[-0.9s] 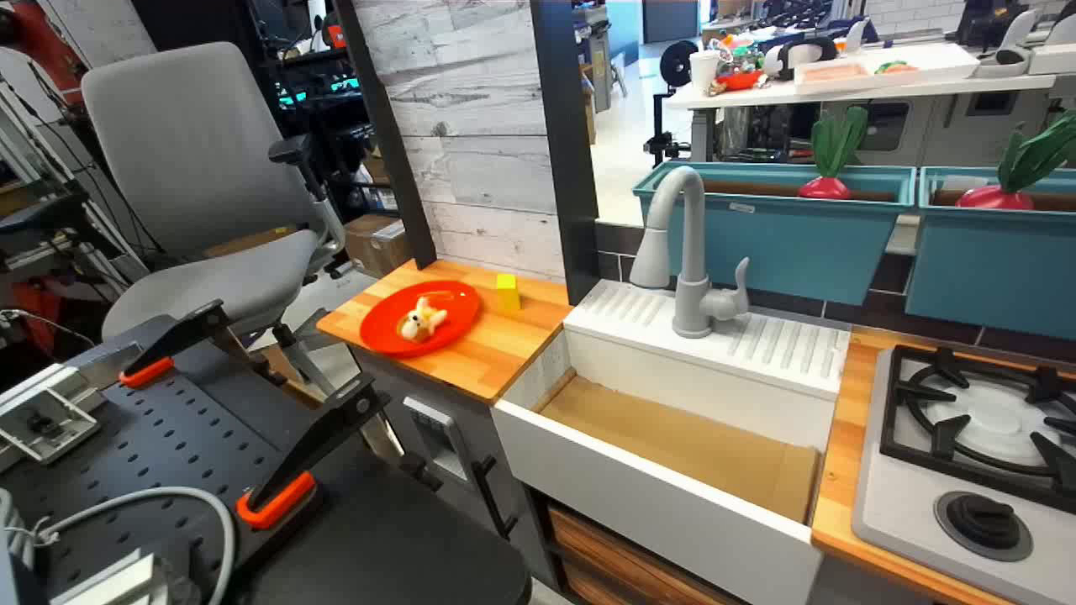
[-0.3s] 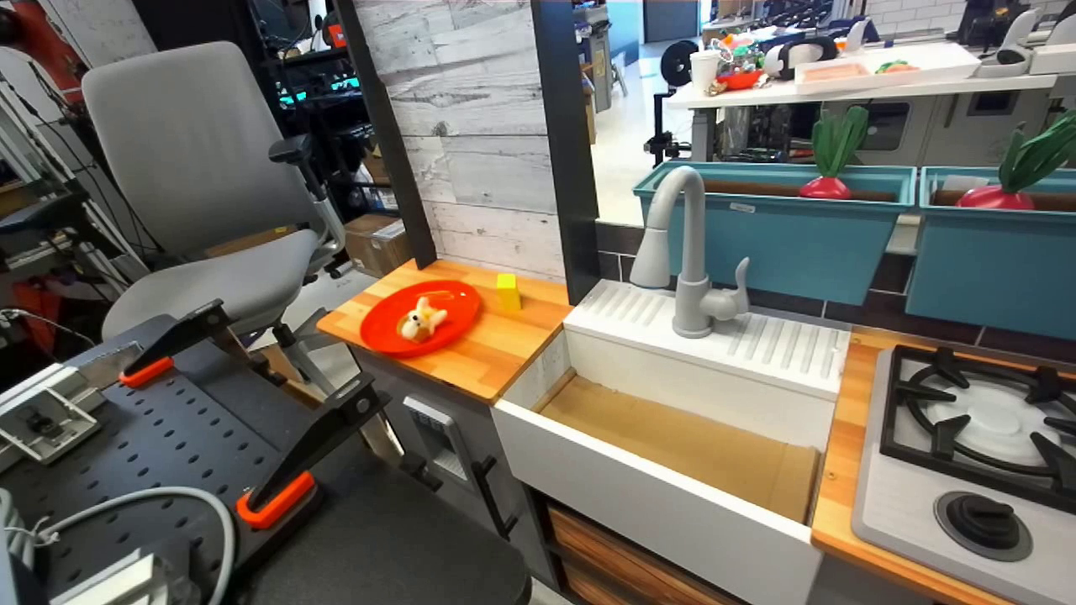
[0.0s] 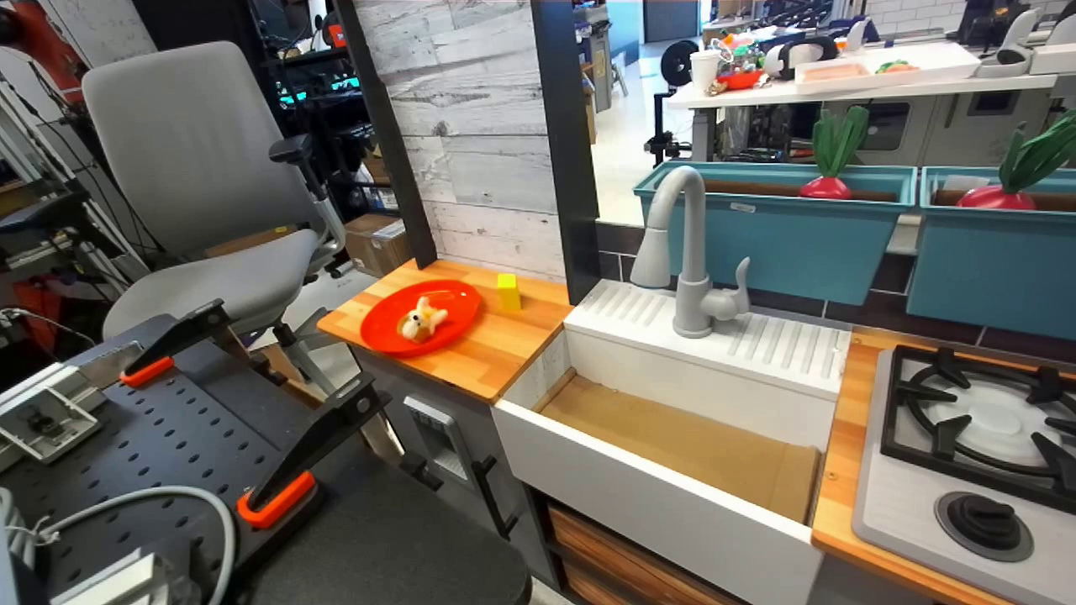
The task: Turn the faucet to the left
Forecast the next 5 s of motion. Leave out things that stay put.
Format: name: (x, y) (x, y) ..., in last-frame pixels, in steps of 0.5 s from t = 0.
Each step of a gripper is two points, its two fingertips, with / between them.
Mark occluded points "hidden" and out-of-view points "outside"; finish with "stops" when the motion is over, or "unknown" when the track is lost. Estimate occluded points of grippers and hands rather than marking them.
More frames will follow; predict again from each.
gripper: outside outside outside (712, 121)/(651, 104) (668, 183)/(611, 167) (666, 193)/(609, 177) (668, 232)/(607, 211) (698, 247)/(630, 229) (684, 234)/(631, 224) (663, 233)/(646, 230) (657, 230)/(641, 226)

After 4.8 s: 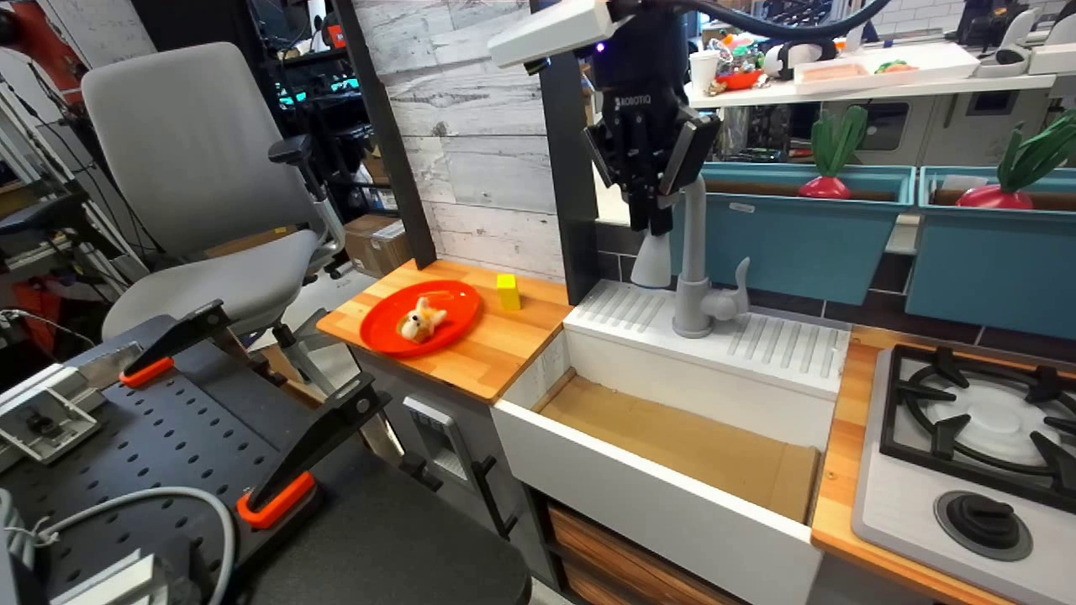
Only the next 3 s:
gripper: (662, 233)/(645, 230) (648, 227)/(634, 221) (632, 220)/(621, 211) (628, 218)/(617, 209) (587, 182)/(579, 174) (593, 181)/(579, 166) (611, 182)/(579, 146)

